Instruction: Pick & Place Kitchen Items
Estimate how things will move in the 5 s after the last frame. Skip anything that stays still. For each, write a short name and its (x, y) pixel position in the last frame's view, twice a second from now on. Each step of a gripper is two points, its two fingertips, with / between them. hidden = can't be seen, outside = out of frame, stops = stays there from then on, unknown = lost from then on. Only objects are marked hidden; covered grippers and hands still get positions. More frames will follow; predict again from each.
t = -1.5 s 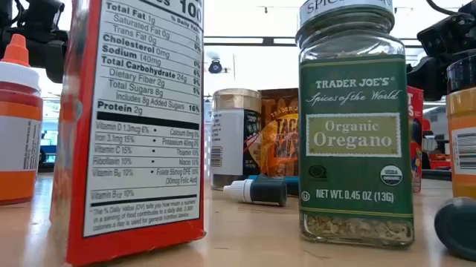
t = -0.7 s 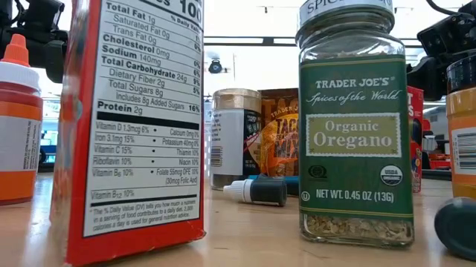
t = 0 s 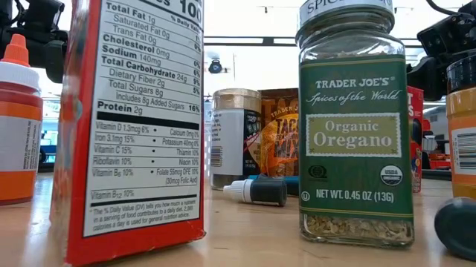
robot's left gripper: (120, 59)/(121, 62) (120, 59)/(121, 62) (120, 59)/(121, 62) (120, 59)/(121, 62) (120, 59)/(121, 62) (121, 53)/(120, 62) (111, 28)/(103, 24) outside outside (141, 13)/(142, 8) (143, 10)/(144, 6)
robot's right gripper: (373, 90)/(368, 90) (373, 90)/(368, 90) (373, 90)/(368, 90) (373, 89)/(368, 89) (374, 43)/(368, 48) outside/(380, 3) (361, 37)/(359, 42) (357, 29)/(356, 34) (317, 21)/(318, 29) (268, 58)/(269, 64) (258, 108)/(258, 114)

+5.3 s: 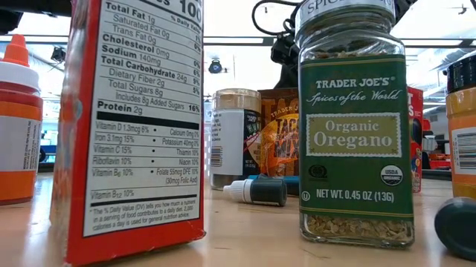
robot's left gripper: (143, 8)/(144, 5) (141, 0)/outside outside outside outside outside outside outside outside outside outside
robot's right gripper: (260, 111)/(260, 117) (263, 117)/(264, 120) (264, 107)/(264, 108) (293, 61)/(293, 63) (304, 95)/(305, 96) (290, 126)/(291, 126) (285, 125)/(288, 126) (290, 63)/(287, 71) outside/(304, 8) outside outside

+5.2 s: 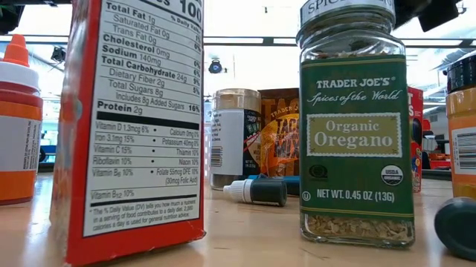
robot's right gripper: outside/(317, 26) (369, 62)/(338, 81) (353, 56)/(345, 61) outside (319, 22)/(317, 23) (308, 82)/(308, 83) (305, 116)/(306, 116) (298, 127)/(300, 127) (296, 126)/(300, 126) (295, 114)/(300, 114) (295, 74)/(300, 76)

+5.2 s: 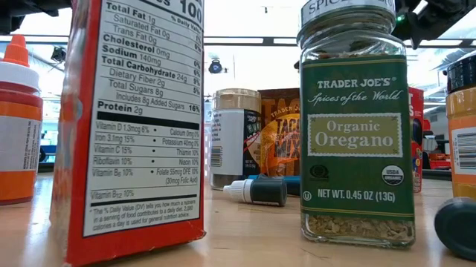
robot's left gripper: outside outside (126, 10)/outside (83, 60)/(31, 24) (59, 68)/outside (47, 119)/outside (34, 124)/outside (67, 107)/(15, 89) (154, 63)/(131, 52) (183, 42)/(166, 32) (193, 49)/(179, 44)
robot's right gripper: (293, 66)/(298, 68) (291, 56)/(297, 57) (286, 47)/(288, 52) (286, 44)/(287, 51) (286, 43)/(287, 50) (287, 44)/(287, 51) (287, 44)/(287, 51) (287, 44)/(287, 51) (284, 19)/(283, 29) outside outside

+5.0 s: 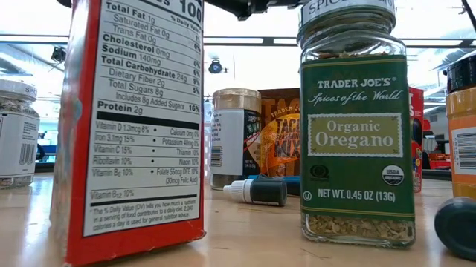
sriracha bottle with orange nozzle: hidden (198, 64) (200, 65) (201, 70) (255, 76) (309, 83) hidden hidden hidden hidden hidden
robot's left gripper: (193, 49)/(179, 44) (207, 47)/(199, 43) (208, 47)/(201, 43) (210, 45)/(201, 40) (205, 49)/(207, 52) (193, 25)/(198, 22) (194, 29)/(196, 27) (195, 28)/(197, 28) (195, 39)/(199, 41) (201, 34)/(204, 34) (201, 35)/(204, 34)
robot's right gripper: outside outside/(179, 4) (183, 19)/(184, 20) (184, 24)/(186, 25) (227, 41)/(229, 41) (289, 58)/(291, 58) (308, 81)/(310, 82) (315, 101)/(317, 102) (323, 115)/(326, 115) (316, 129)/(318, 130) (312, 124)/(317, 124)

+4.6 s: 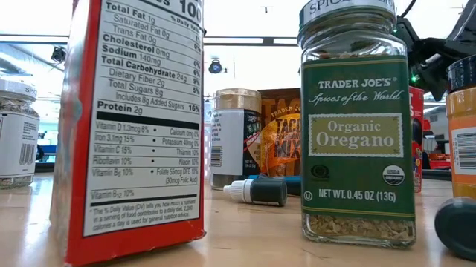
robot's left gripper: (201, 34)/(205, 34) (201, 35)/(205, 34) (203, 36)/(204, 32) (203, 37)/(205, 32) (205, 36)/(206, 28) (208, 30)/(210, 21) (211, 18)/(208, 6) (211, 7)/outside (241, 42)/(238, 29) (247, 74)/(238, 61) (248, 100)/(235, 84)
robot's right gripper: (316, 129)/(318, 129) (310, 119)/(316, 119) (295, 52)/(297, 57) (289, 18)/(288, 25) (290, 15)/(286, 26) outside/(288, 15) stops

